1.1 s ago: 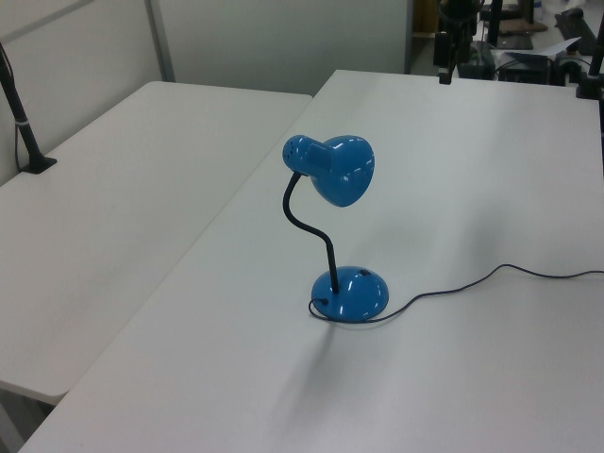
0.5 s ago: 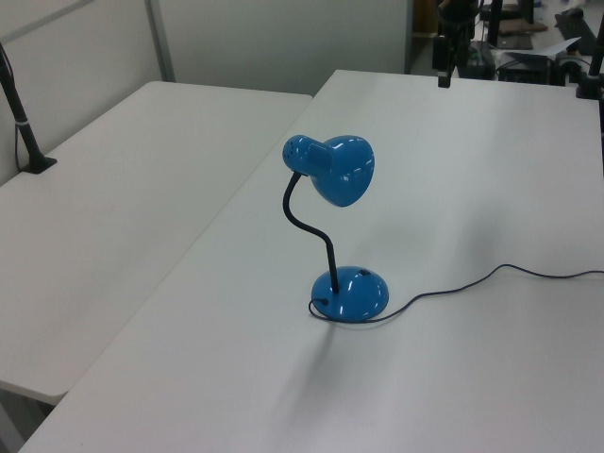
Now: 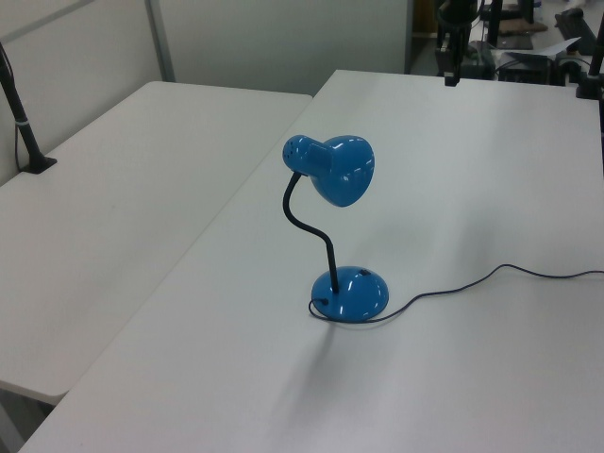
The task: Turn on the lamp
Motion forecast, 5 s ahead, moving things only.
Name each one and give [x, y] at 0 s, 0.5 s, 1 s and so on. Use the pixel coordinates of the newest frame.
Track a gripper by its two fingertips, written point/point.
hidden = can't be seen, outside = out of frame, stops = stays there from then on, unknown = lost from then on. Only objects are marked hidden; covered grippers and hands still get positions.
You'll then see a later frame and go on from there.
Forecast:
gripper: [453, 82]/[450, 86] [437, 112]/[437, 112] [396, 183]/[397, 183] [369, 239]/[369, 239] [369, 252]/[369, 252] [366, 262]/[366, 263] [364, 266]/[365, 267] [363, 273]/[363, 273] [362, 274]/[362, 274] [377, 244]/[377, 244] [413, 163]/[412, 163]

